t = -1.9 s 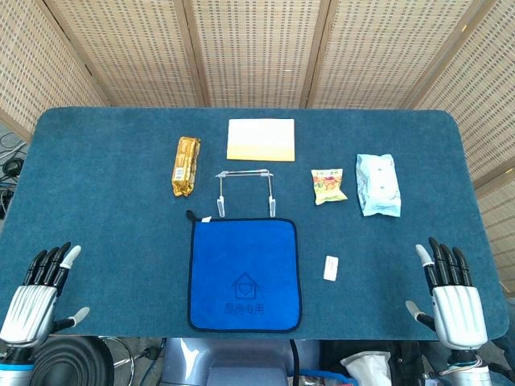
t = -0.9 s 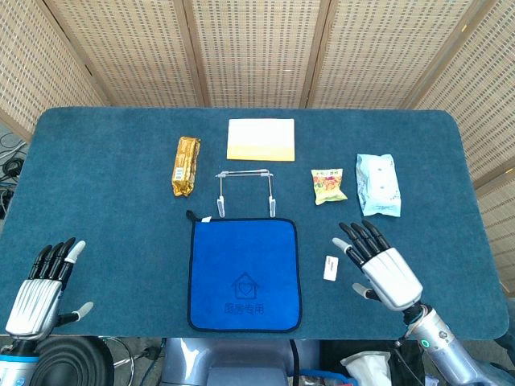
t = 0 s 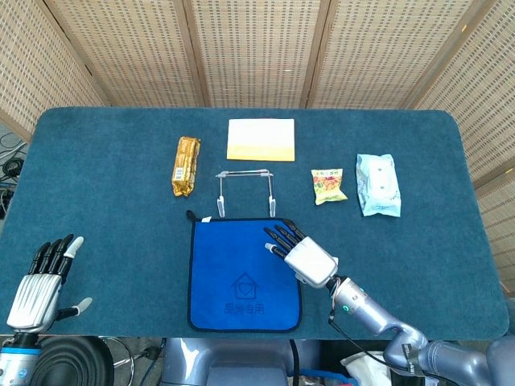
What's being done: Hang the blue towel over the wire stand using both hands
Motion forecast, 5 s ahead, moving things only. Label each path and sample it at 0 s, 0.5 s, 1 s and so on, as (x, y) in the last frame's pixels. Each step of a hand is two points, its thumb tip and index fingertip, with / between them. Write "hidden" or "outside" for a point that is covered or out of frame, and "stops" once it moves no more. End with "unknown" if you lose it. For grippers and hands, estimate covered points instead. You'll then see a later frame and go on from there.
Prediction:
left robot hand: (90, 298)/(82, 237) (91, 298)/(83, 236) (92, 298)/(84, 236) (92, 298)/(84, 236) (92, 298)/(84, 236) (92, 298)/(84, 236) (96, 292)/(92, 232) (117, 278)/(130, 226) (161, 270)/(191, 239) (181, 272)/(214, 250) (186, 275)/(216, 254)
right robot hand: (297, 276)/(266, 245) (296, 270)/(268, 241) (294, 269)/(268, 242) (288, 269)/(262, 244) (283, 268)/(259, 244) (278, 268)/(261, 251) (275, 267)/(264, 258) (276, 267)/(265, 258) stops

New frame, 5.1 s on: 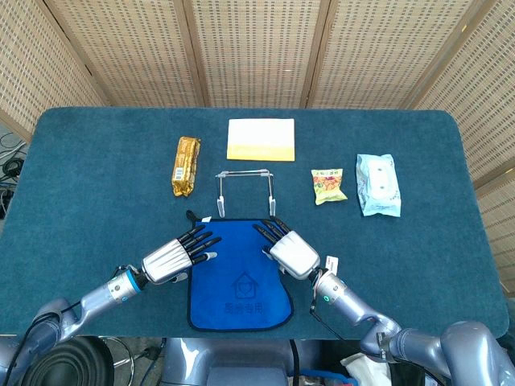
blue towel: (241, 275) (241, 275) (242, 275) (243, 275) (244, 274) (244, 268) (243, 247) (240, 222) (241, 199) (242, 181) (242, 176)
left robot hand: (187, 275)/(216, 254) (190, 274)/(217, 255) (194, 272)/(219, 254) (200, 266)/(217, 255) (200, 265)/(209, 259) (199, 258)/(206, 253) (195, 239)/(201, 233) (192, 212)/(198, 203) (193, 189)/(199, 179) (194, 170)/(200, 160) (192, 164)/(197, 155)
right robot hand: (279, 265)/(269, 257) (283, 265)/(273, 257) (285, 266)/(275, 258) (285, 266)/(275, 258) (286, 264)/(277, 257) (285, 260)/(275, 253) (279, 242)/(269, 233) (279, 220)/(271, 209) (282, 194)/(275, 183) (283, 171)/(276, 159) (286, 167)/(281, 157)

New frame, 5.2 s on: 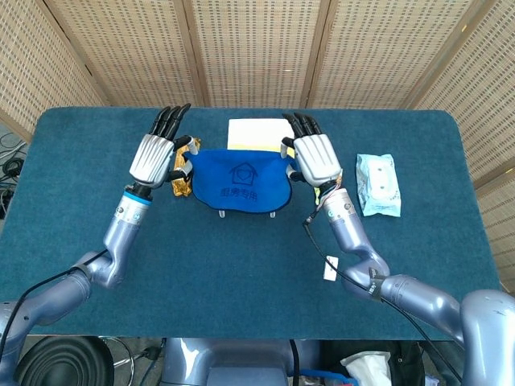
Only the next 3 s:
blue towel: (242, 175) (242, 180) (245, 183) (246, 186) stops
left robot hand: (191, 163)/(196, 154) (189, 167)/(193, 158) (193, 175)/(197, 166) (194, 173)/(199, 146) (189, 172)/(194, 129) (163, 178)/(163, 131) (121, 232)/(109, 176)
right robot hand: (288, 167)/(283, 158) (290, 172)/(286, 163) (293, 177)/(288, 168) (294, 180)/(285, 155) (296, 183)/(286, 140) (328, 195)/(324, 141) (374, 246)/(379, 190)

